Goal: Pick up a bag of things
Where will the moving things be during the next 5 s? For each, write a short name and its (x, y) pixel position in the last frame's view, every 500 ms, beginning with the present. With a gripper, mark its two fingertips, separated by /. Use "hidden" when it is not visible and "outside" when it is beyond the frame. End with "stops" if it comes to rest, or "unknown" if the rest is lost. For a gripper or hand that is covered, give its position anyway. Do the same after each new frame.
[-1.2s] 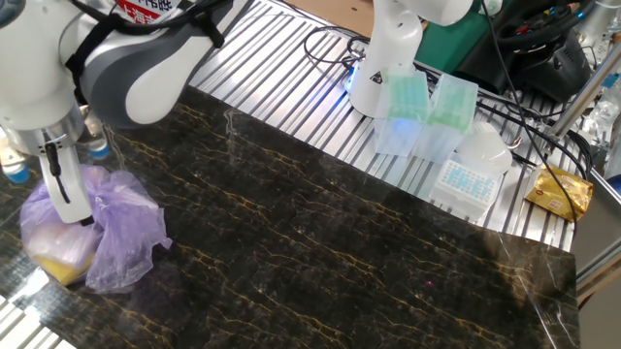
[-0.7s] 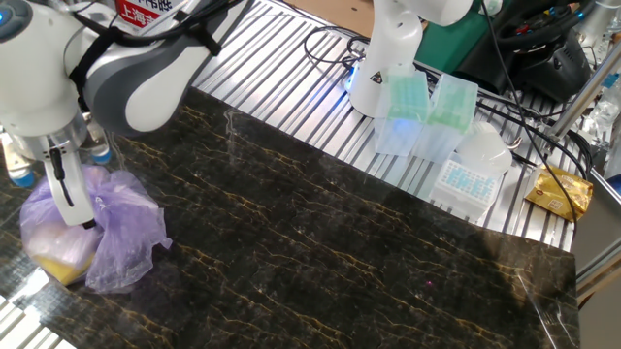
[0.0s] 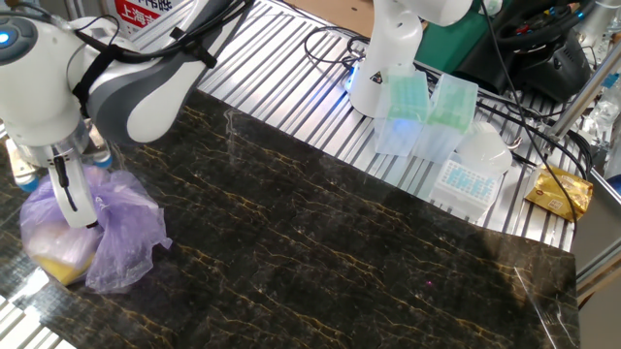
gripper: (82, 184)/(94, 223) (85, 184)/(97, 223) (85, 184)/(97, 222) (89, 186)/(101, 223) (89, 188)/(103, 225) (92, 189)/(106, 229) (95, 189)/(110, 229) (95, 189)/(110, 229) (95, 189)/(110, 229) (101, 203)/(105, 214) (100, 202)/(100, 202)

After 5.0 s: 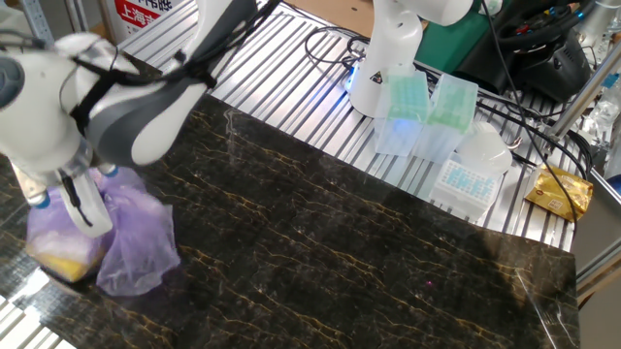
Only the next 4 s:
purple plastic bag of items: (101, 230) (112, 222) (111, 217) (114, 211) (122, 205) (117, 198) (104, 182) (103, 188) (102, 191)
gripper: (100, 202)/(100, 202) (95, 186)/(95, 186) (89, 180)/(89, 180) (87, 174)/(87, 174) (96, 164)/(96, 164) (91, 156)/(91, 156) (75, 138)/(75, 138) (73, 145)/(73, 145) (73, 148)/(73, 148)

